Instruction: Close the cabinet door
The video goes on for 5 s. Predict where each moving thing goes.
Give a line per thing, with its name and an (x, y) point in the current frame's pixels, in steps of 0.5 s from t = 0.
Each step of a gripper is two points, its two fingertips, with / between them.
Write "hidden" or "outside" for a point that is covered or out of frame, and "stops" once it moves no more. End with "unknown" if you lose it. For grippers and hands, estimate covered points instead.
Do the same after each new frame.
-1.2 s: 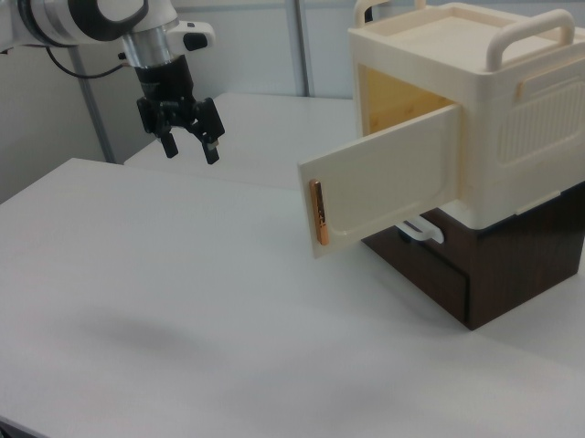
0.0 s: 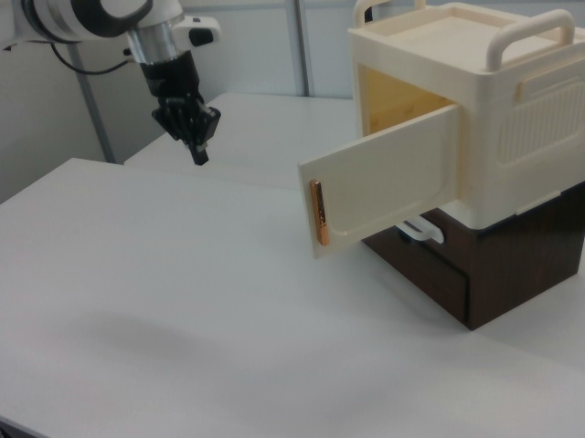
cream cabinet door with orange handle: (381, 180) (381, 180) (380, 178) (377, 172) (373, 166) (383, 153) (397, 138) (406, 130) stops
gripper: (203, 164)/(203, 163) (257, 127)/(256, 127) (332, 145)/(331, 145) (348, 166)/(348, 166) (344, 144)/(343, 143) (354, 127)/(354, 127) (384, 105)/(383, 105) (392, 100)/(392, 99) (402, 105)/(401, 105) (404, 105)/(404, 105) (406, 101)/(406, 100)

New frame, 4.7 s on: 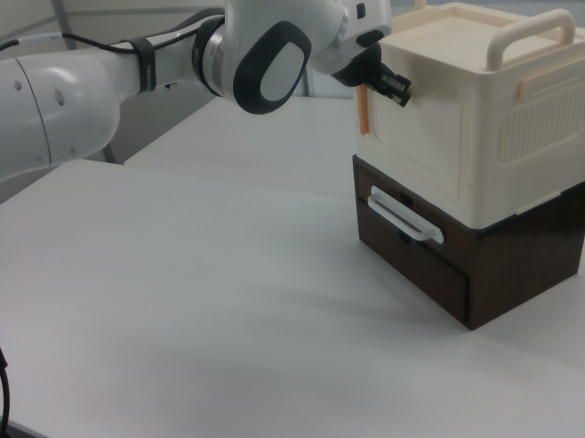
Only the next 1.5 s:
gripper: (406, 101)/(405, 100) (403, 105)/(403, 105) (308, 138)/(308, 138) (207, 158)/(206, 158)

